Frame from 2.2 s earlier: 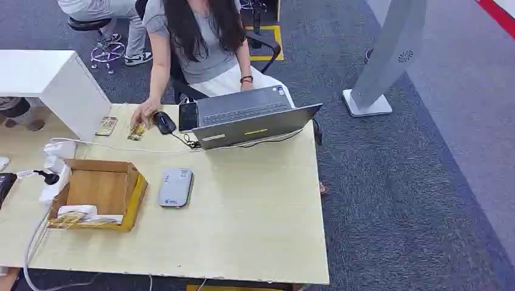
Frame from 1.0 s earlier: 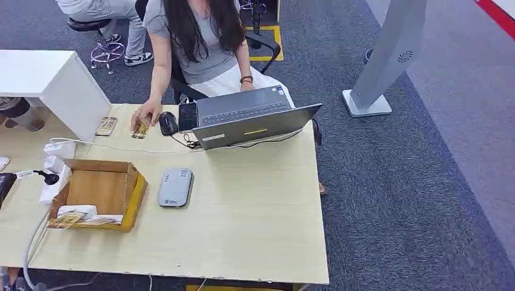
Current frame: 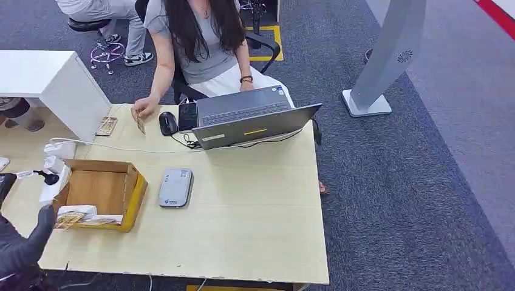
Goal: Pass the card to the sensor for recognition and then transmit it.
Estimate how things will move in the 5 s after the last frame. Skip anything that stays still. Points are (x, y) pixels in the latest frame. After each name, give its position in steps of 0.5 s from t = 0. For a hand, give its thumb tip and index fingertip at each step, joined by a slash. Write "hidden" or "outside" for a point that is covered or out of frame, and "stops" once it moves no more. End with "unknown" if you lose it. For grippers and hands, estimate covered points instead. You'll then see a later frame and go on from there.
gold card: (141, 125) (126, 113) (109, 123) (101, 118) (80, 95) (69, 76) (73, 76) (94, 96) (118, 119) (140, 143) (150, 155)
robot hand: (48, 207)/(0, 189) (97, 166)/(33, 123) (120, 137)/(72, 92) (108, 123)/(79, 66) (85, 101)/(62, 42) (68, 80)/(61, 60) (71, 80)/(68, 70) (92, 100)/(90, 90) (116, 123)/(115, 113) (139, 146)/(137, 136) (149, 157)/(148, 148)
human hand on the left: (140, 117)/(137, 121) (125, 101)/(122, 106) (113, 109)/(107, 112) (115, 104)/(108, 105) (94, 87)/(87, 89) (80, 78)/(75, 76) (142, 103)/(134, 107) (162, 114)/(154, 119) (167, 118)/(159, 124) (166, 120)/(158, 129) (139, 124)/(133, 130)

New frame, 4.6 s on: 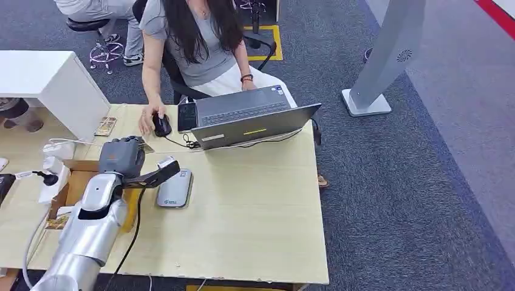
gold card: (142, 147) (152, 157) (155, 158) (161, 161) (166, 164) (166, 167) (165, 169) (159, 148) (124, 98) (99, 67) (130, 126)
robot hand: (142, 150)/(140, 141) (151, 159)/(150, 150) (154, 161)/(153, 151) (161, 164)/(160, 154) (166, 167)/(166, 157) (166, 170)/(166, 160) (165, 171)/(165, 161) (160, 151)/(159, 141) (128, 107)/(125, 92) (99, 72)/(93, 47) (121, 113)/(111, 62)
human hand on the left: (162, 117)/(152, 130) (134, 126)/(129, 129) (117, 142)/(96, 144) (102, 158)/(84, 159) (91, 161)/(80, 162) (98, 146)/(87, 148) (122, 137)/(115, 141) (128, 133)/(123, 136) (113, 98)/(108, 95) (104, 74)/(99, 68) (128, 119)/(123, 120)

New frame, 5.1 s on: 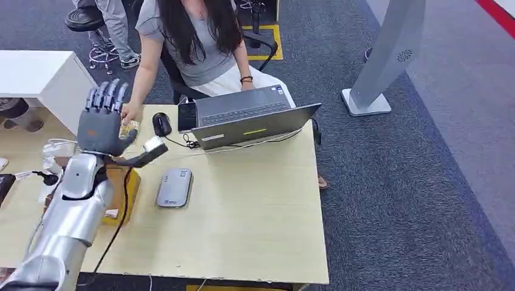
gold card: (130, 128) (139, 138) stops
gold card: hidden (59, 219) (60, 217) (60, 217) (60, 217) (60, 217) (60, 217) (60, 217) hidden hidden (85, 209)
robot hand: (134, 131)/(126, 84) (146, 196)/(135, 158) (130, 260)/(123, 215) (113, 261)/(110, 214) (103, 247)/(99, 201) (101, 232)/(93, 187) (103, 231)/(96, 185) (105, 229)/(98, 183) (104, 227)/(95, 182) (101, 223)/(91, 178) (93, 212)/(90, 191)
human hand on the left: (127, 121)/(122, 121) (162, 115)/(150, 125) (169, 123)/(163, 129) stops

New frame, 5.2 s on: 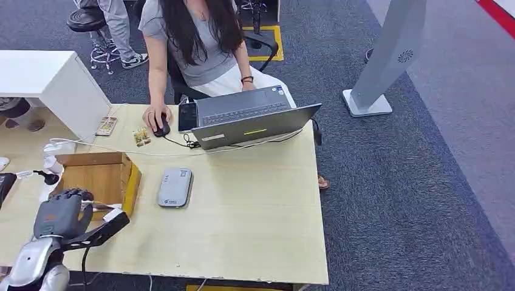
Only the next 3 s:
gold card: (85, 209) (89, 186) (93, 164) (103, 114) (116, 58) (125, 78) (131, 115)
robot hand: (89, 207)/(89, 195) (89, 185)/(88, 174) (88, 163)/(86, 153) (95, 114)/(92, 103) (108, 58)/(104, 45) (111, 59)/(106, 33) (110, 67)/(104, 21)
human hand on the left: (171, 122)/(162, 128) (171, 122)/(162, 128) (171, 122)/(162, 127) (152, 112)/(144, 115) (125, 85)/(119, 85) (130, 83)/(123, 85) (131, 109)/(125, 115)

